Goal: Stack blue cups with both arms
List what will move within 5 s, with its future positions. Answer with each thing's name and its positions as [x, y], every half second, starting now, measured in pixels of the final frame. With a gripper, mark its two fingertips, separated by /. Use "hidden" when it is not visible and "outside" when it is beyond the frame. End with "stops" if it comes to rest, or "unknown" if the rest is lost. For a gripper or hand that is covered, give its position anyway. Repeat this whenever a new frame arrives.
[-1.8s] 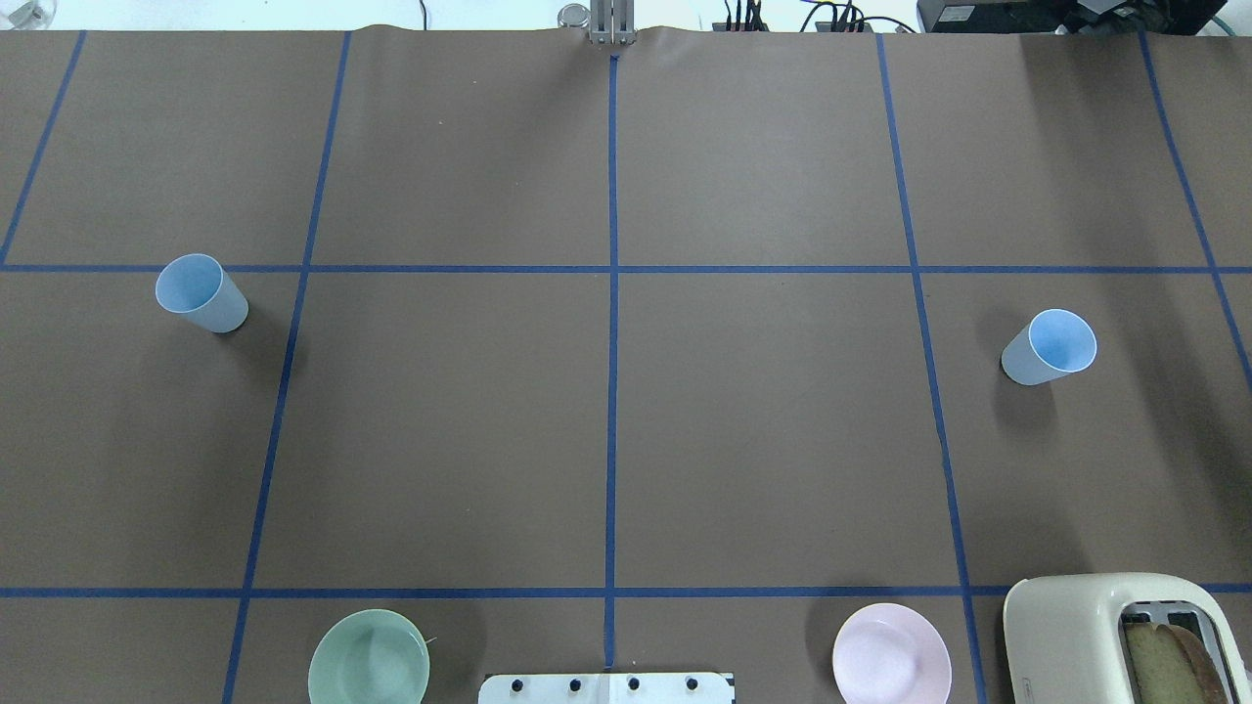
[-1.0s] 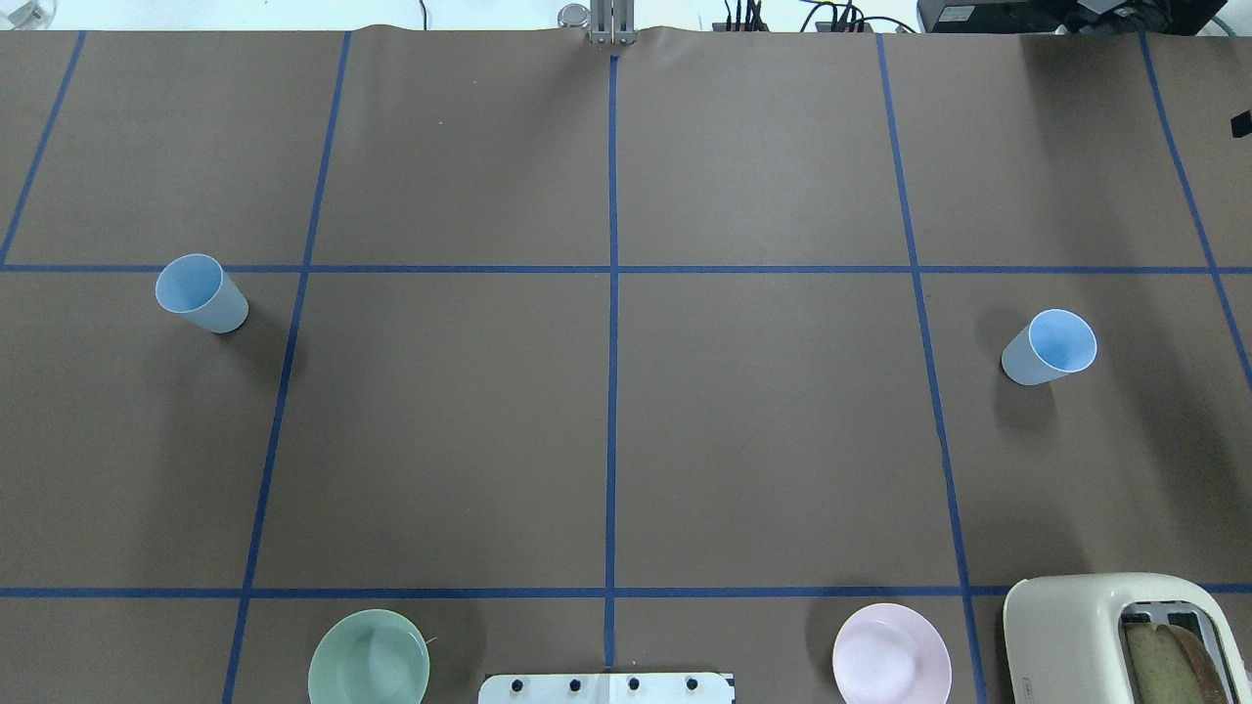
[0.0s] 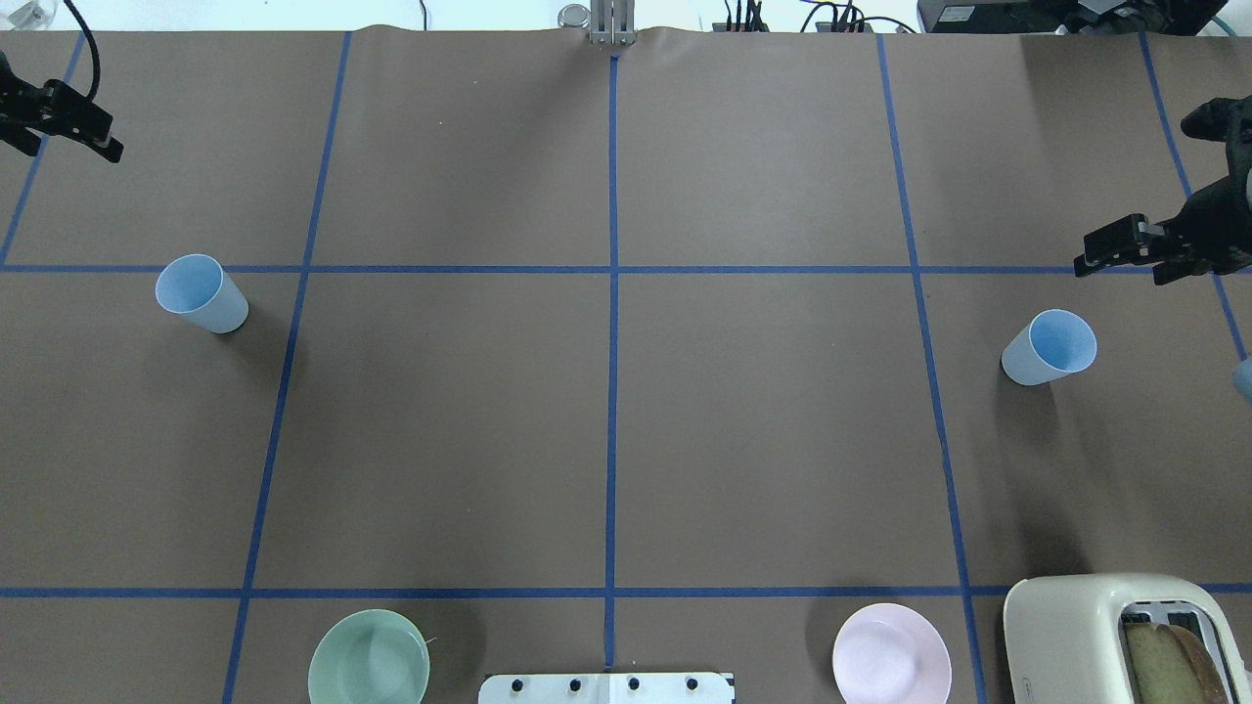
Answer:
light blue cup: [201, 293] [201, 293] [201, 293] [201, 293] [201, 293] [201, 293] [201, 293] [201, 293] [201, 293] [203, 294] [228, 282]
robot's left gripper: [39, 148]/[115, 155] [65, 179]/[136, 185] [69, 188]/[140, 194] [78, 193]/[148, 197] [89, 216]/[157, 221] [107, 262]/[174, 267] [124, 279]/[191, 285] [130, 284]/[196, 291] [135, 285]/[198, 292] [165, 290]/[187, 292] [185, 290]/[187, 291]
robot's right gripper: [1080, 268]/[1155, 275] [1099, 315]/[1173, 318] [1080, 323]/[1153, 324] [1066, 326]/[1138, 326] [1062, 329]/[1133, 329] [1061, 330]/[1132, 329] [1062, 330]/[1133, 329] [1060, 335]/[1131, 334] [1056, 342]/[1125, 341] [1077, 341]/[1089, 341] [1079, 341]/[1082, 341]

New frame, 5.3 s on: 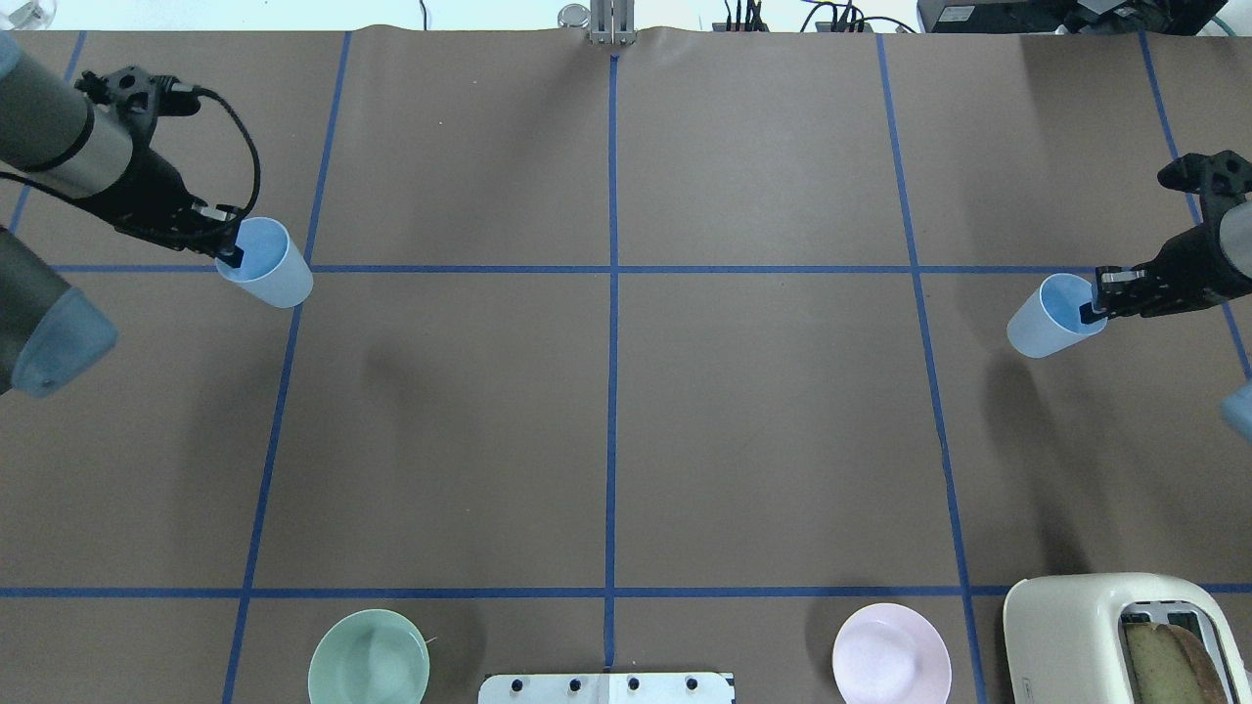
light blue cup: [262, 262] [402, 298] [541, 334] [641, 358] [631, 354] [616, 353] stops
light blue cup: [1056, 315] [1006, 255] [956, 195] [918, 151] [911, 153] [909, 156] [895, 152] [835, 153] [734, 206] [664, 259] [619, 294]
robot's left gripper: [238, 260]/[240, 260] [393, 274]/[395, 274] [565, 348]/[568, 348] [612, 355]/[614, 355] [597, 349]/[600, 349] [588, 348]/[590, 348] [568, 343]/[595, 342] [430, 271]/[508, 267] [177, 165]/[252, 176] [27, 115]/[102, 132] [7, 116]/[82, 133]
robot's right gripper: [1083, 315]/[1086, 315] [1052, 247]/[1056, 248] [984, 166]/[987, 166] [950, 152]/[954, 152] [947, 155]/[950, 155] [946, 156]/[950, 157] [942, 155]/[946, 155] [870, 154]/[874, 156] [766, 212]/[769, 213] [699, 269]/[702, 270] [651, 296]/[655, 297]

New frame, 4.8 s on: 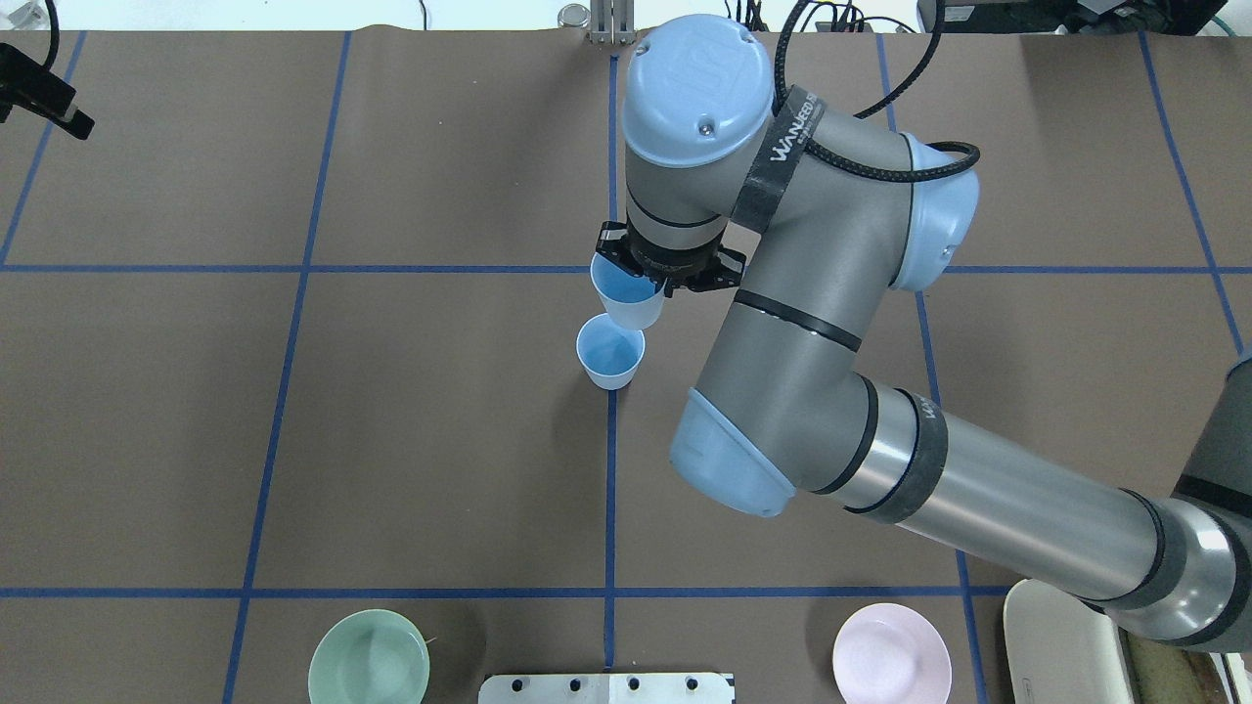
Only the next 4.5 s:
light blue cup: [628, 286] [606, 305] [604, 321] [603, 336] [599, 346] [614, 344] stops
robot's left gripper: [10, 114]/[85, 131] [5, 117]/[80, 134] [5, 118]/[81, 135] [6, 120]/[82, 137] [8, 123]/[83, 139] [5, 121]/[81, 137] outside/[15, 128] outside outside outside
robot's right gripper: [666, 287]/[669, 287] [641, 304]/[644, 305] [634, 314]/[638, 315] [638, 317]/[642, 318] [629, 304]/[666, 312] [634, 255]/[717, 270] [917, 106]/[1004, 114] [1204, 102]/outside outside outside

